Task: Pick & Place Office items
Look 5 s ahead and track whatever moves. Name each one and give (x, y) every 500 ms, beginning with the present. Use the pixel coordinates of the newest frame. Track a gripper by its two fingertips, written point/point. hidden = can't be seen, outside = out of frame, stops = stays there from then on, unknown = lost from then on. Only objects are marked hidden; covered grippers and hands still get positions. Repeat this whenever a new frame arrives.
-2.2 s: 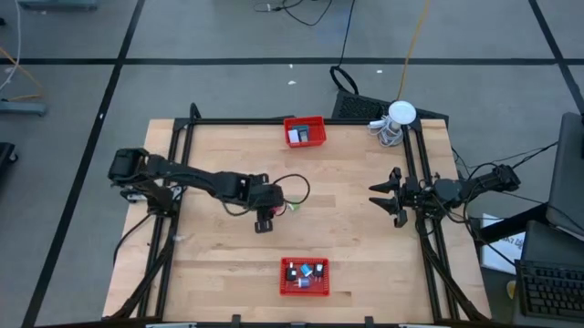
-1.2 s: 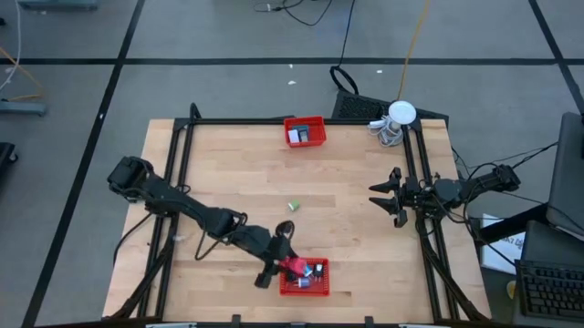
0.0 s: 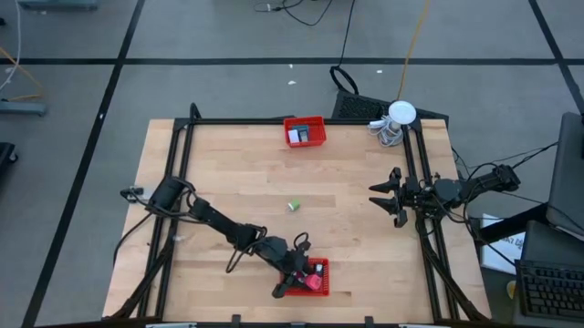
robot's left gripper: (317, 280)/(313, 290) (318, 278)/(312, 292) (320, 273)/(314, 289) (320, 271)/(314, 284) (303, 226)/(302, 239) (296, 198)/(299, 206) (297, 213)/(300, 219) (301, 208)/(303, 215) (292, 183)/(299, 191) (286, 184)/(291, 192) (285, 182)/(289, 188)

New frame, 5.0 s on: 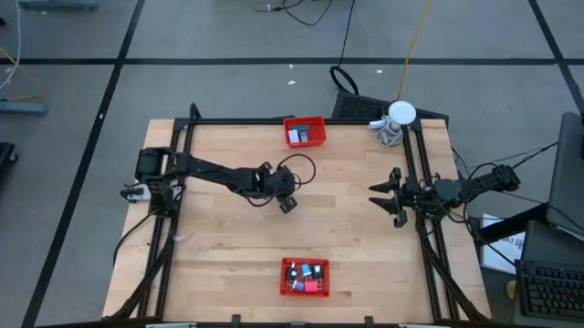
green thread spool: hidden hidden (304, 220) hidden (299, 225) (299, 224) hidden hidden hidden hidden (298, 245)
robot's left gripper: (285, 182)/(289, 188) (289, 195)/(292, 200) (297, 211)/(299, 216) (313, 218)/(314, 226) (307, 206)/(307, 224) (305, 210)/(300, 225) (309, 214)/(305, 226) (307, 209)/(306, 220) (302, 213)/(301, 221) (299, 210)/(299, 218) (306, 247)/(304, 256)

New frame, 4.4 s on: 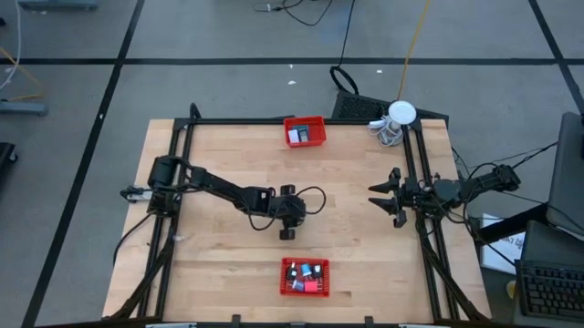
green thread spool: hidden (297, 238) (301, 272) (303, 275) stops
robot's left gripper: (300, 211)/(300, 219) (305, 234)/(304, 243) (310, 270)/(308, 279) (313, 273)/(310, 283) (313, 265)/(309, 282) (288, 219)/(285, 238) (246, 185)/(242, 204) (243, 176)/(244, 192) (230, 169)/(231, 183) (225, 170)/(226, 185) (225, 170)/(225, 185)

